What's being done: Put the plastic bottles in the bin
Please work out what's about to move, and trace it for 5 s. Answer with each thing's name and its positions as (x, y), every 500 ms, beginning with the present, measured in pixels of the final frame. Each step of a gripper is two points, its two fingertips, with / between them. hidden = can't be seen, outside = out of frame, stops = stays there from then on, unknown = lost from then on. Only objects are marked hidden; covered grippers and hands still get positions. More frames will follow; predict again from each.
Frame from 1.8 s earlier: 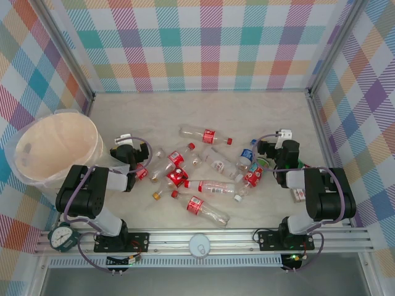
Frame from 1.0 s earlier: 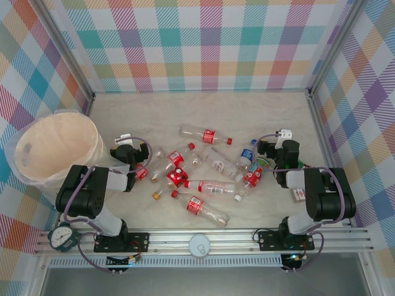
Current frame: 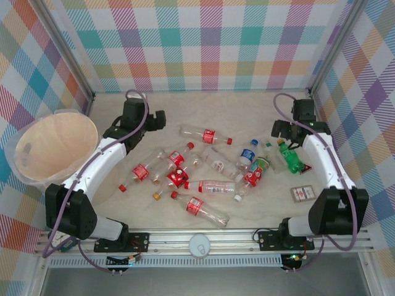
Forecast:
green bottle with yellow cap: (291, 157) (291, 157) (289, 157) (294, 147) (273, 141) (251, 135) (230, 129) (222, 123) (172, 108) (88, 108) (66, 139)
robot's left gripper: (135, 117)/(158, 116) (151, 141)/(173, 140) (153, 144)/(175, 142) (161, 141)/(182, 139) (204, 136)/(218, 135) (220, 137)/(234, 136) (228, 137)/(237, 136) (225, 134)/(234, 134) (182, 107)/(194, 106) (76, 126)/(93, 120) (52, 151)/(66, 141)
robot's right gripper: (280, 131)/(302, 136) (285, 151)/(302, 157) (282, 152)/(296, 158) (287, 141)/(300, 146) (245, 126)/(252, 134) (229, 122)/(233, 132) (226, 122)/(230, 131) (225, 116)/(232, 128) (237, 112)/(249, 123) (235, 120)/(248, 130) (235, 124)/(248, 133)

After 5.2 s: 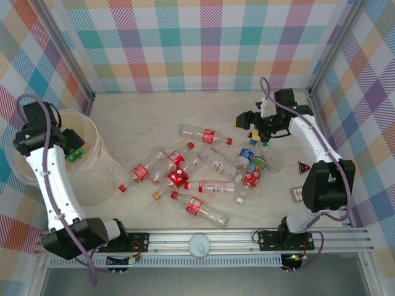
clear bottle with green-white label: (270, 156) (270, 156) (270, 156) (270, 156) (270, 156) (270, 156) (271, 156) (272, 156) (271, 147) (254, 131) (227, 131)
translucent white bin: (64, 157) (64, 157) (84, 136) (110, 110) (114, 108) stops
robot's left gripper: (60, 154)/(73, 145) (77, 165)/(89, 158) (100, 152)/(112, 146) (128, 123)/(138, 120) (129, 123)/(143, 121) (113, 105)/(136, 101) (103, 106)/(128, 102) (97, 109)/(123, 103) (99, 105)/(125, 95) (159, 106)/(179, 100) (202, 125)/(219, 120)
robot's right gripper: (235, 127)/(248, 135) (235, 128)/(249, 137) (236, 130)/(250, 138) (245, 132)/(260, 140) (253, 134)/(270, 143) (268, 137)/(287, 146) (272, 152)/(289, 160) (263, 159)/(280, 167) (266, 159)/(278, 164) (246, 135)/(254, 138) (224, 144)/(228, 143)

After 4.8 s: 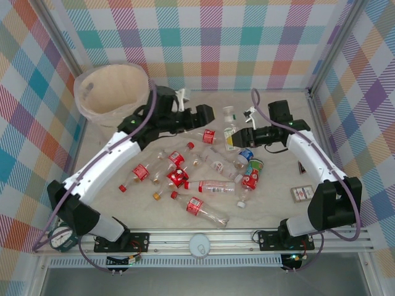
clear bottle with green-white label: (231, 129) (221, 134) (220, 134) (219, 135) (215, 128) (163, 94) (121, 67) hidden hidden hidden hidden
robot's left gripper: (195, 120)/(213, 116) (209, 123)/(224, 117) (214, 121)/(223, 118) (214, 122)/(221, 119) (208, 111)/(215, 108) (165, 55)/(171, 52) (94, 60)/(100, 54) (104, 90)/(112, 88) (118, 107)/(126, 106) (120, 114)/(131, 112) (116, 112)/(136, 110)
robot's right gripper: (229, 142)/(233, 141) (219, 145)/(223, 143) (217, 145)/(221, 143) (216, 145)/(222, 143) (242, 127)/(254, 129) (249, 129)/(264, 134) (250, 133)/(265, 139) (251, 136)/(267, 141) (256, 142)/(275, 148) (259, 148)/(277, 156) (255, 164)/(272, 173)

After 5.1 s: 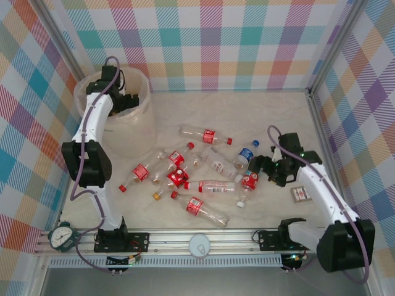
bottle with red-green label: (250, 181) (250, 181) (251, 181) (252, 177) (242, 161) (225, 142) (216, 137) (216, 137) (209, 120) (182, 97) (132, 72)
robot's left gripper: (114, 110)/(136, 107) (98, 90)/(123, 86) (98, 98)/(123, 91) (148, 110)/(171, 109) (179, 113)/(199, 110) (196, 129)/(214, 126) (212, 135)/(226, 131) (215, 133)/(224, 130) (212, 124)/(221, 122) (182, 92)/(192, 90) (107, 65)/(117, 59)
robot's right gripper: (251, 169)/(268, 178) (245, 186)/(259, 194) (240, 190)/(253, 197) (244, 187)/(255, 192) (242, 172)/(253, 174) (217, 150)/(224, 150) (213, 147)/(219, 148) (213, 148)/(220, 148) (227, 143)/(238, 142) (233, 135)/(246, 138) (233, 135)/(246, 139)

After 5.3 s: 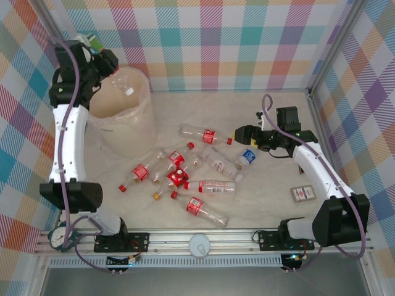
bottle with red-green label: (109, 64) (120, 99) hidden hidden hidden hidden hidden (133, 120) hidden hidden (133, 120)
bottle with blue label: (246, 158) (246, 158) (246, 158) (246, 158) (246, 158) (246, 158) (246, 158) (246, 158) (247, 158) (248, 153) (244, 144)
robot's left gripper: (101, 64)/(111, 58) (114, 98)/(124, 95) (119, 111)/(129, 109) (128, 117)/(139, 115) (125, 117)/(146, 114) (117, 106)/(140, 103) (106, 99)/(131, 95) (105, 98)/(130, 91) (154, 107)/(177, 107) (186, 119)/(208, 118) (205, 120)/(223, 117)
robot's right gripper: (233, 137)/(247, 141) (235, 140)/(250, 144) (239, 139)/(256, 144) (253, 136)/(272, 143) (255, 141)/(274, 149) (256, 147)/(271, 157) (241, 152)/(257, 162) (236, 156)/(252, 167) (237, 159)/(250, 169) (239, 162)/(250, 168) (234, 154)/(245, 155)

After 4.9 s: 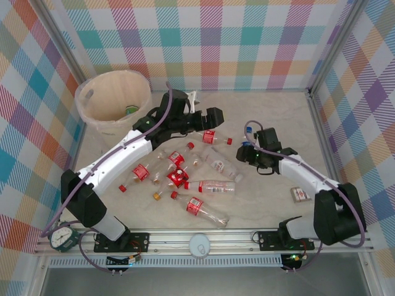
bottle with blue label: (248, 146) (228, 138) (223, 132) (221, 130) (220, 130) (215, 119) (164, 95) (115, 79) hidden hidden hidden
robot's left gripper: (203, 120)/(222, 117) (205, 122)/(222, 118) (213, 127)/(228, 120) (220, 127)/(229, 123) (218, 129)/(228, 125) (214, 116)/(224, 114) (154, 80)/(165, 75) (104, 80)/(116, 73) (114, 111)/(127, 109) (124, 124)/(137, 122) (123, 120)/(144, 117)
robot's right gripper: (239, 155)/(251, 158) (221, 150)/(228, 148) (219, 143)/(225, 140) (216, 143)/(224, 140) (216, 144)/(228, 138) (236, 142)/(253, 138) (238, 143)/(256, 144) (237, 143)/(256, 145) (239, 147)/(257, 148) (240, 148)/(259, 150) (241, 151)/(260, 152)

